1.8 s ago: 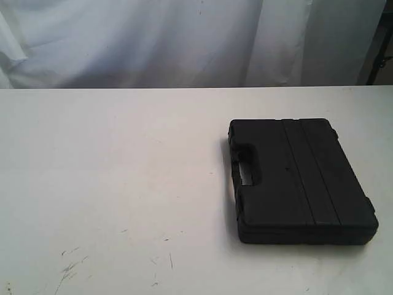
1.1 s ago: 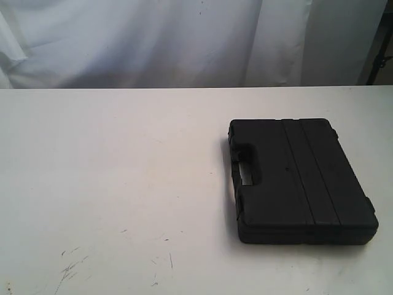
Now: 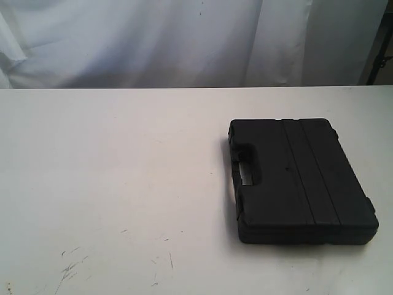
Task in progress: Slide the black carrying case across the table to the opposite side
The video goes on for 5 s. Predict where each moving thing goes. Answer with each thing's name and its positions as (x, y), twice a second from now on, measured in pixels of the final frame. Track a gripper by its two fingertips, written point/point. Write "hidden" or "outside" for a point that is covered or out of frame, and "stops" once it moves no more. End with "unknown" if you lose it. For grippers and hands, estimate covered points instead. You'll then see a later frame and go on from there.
black carrying case: (301, 183) (301, 183) (301, 183) (301, 183) (301, 183) (301, 183) (301, 183) (301, 183) (287, 182) (263, 182) (240, 181)
robot's right gripper: outside outside (386, 134)/(386, 134) (286, 120)/(286, 120) (247, 145)/(247, 145) (238, 165)/(243, 165) (229, 165)/(245, 166) (230, 175)/(243, 175) (231, 175)/(240, 175) (204, 177)/(212, 177) (173, 173)/(182, 174)

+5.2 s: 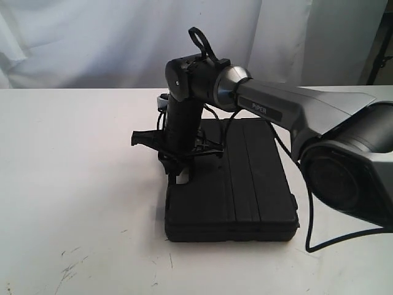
black carrying case: (230, 181) (212, 181) (200, 178) (192, 177) stops
robot's right gripper: (168, 172)/(176, 173) (151, 170)/(160, 171) (141, 164)/(149, 166) (135, 161)/(143, 164) (128, 154)/(139, 158) (129, 116)/(130, 116) (166, 83)/(166, 83) (186, 76)/(186, 76) (233, 76)/(233, 76) (277, 46)/(277, 46) (375, 18)/(375, 18)

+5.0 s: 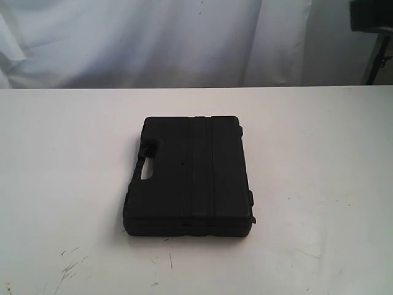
robot's right gripper: (375, 18)/(375, 18) outside outside outside outside stops

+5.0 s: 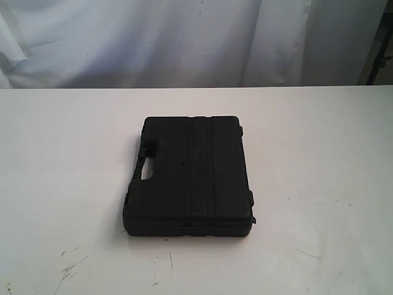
black carrying case: (190, 178) (190, 178) (190, 178) (190, 178) (190, 178) (190, 178) (190, 178) (190, 178) (190, 178) (189, 178) (178, 179)
robot's left gripper: outside outside (24, 47)/(24, 47) (100, 96)/(100, 96) (114, 136)/(135, 134) (123, 147)/(144, 146) (127, 160)/(148, 160) (131, 170)/(152, 169) (133, 170)/(153, 169) (141, 169)/(149, 169) (131, 170)/(139, 170)

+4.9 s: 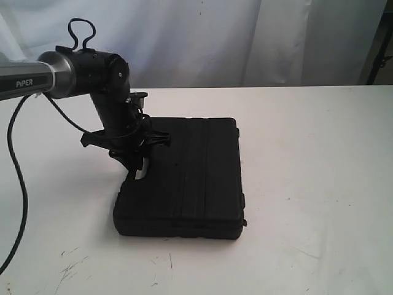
black carrying case: (183, 179) (156, 179) (131, 178) (100, 175) (87, 178) stops
robot's left gripper: (135, 170)/(143, 170) (108, 169)/(116, 170) (84, 169)/(92, 169) (52, 164)/(60, 165) (42, 160)/(50, 161) (34, 169)/(42, 170) (39, 169)/(47, 169) (25, 164)/(56, 167) (12, 110)/(19, 109) outside outside

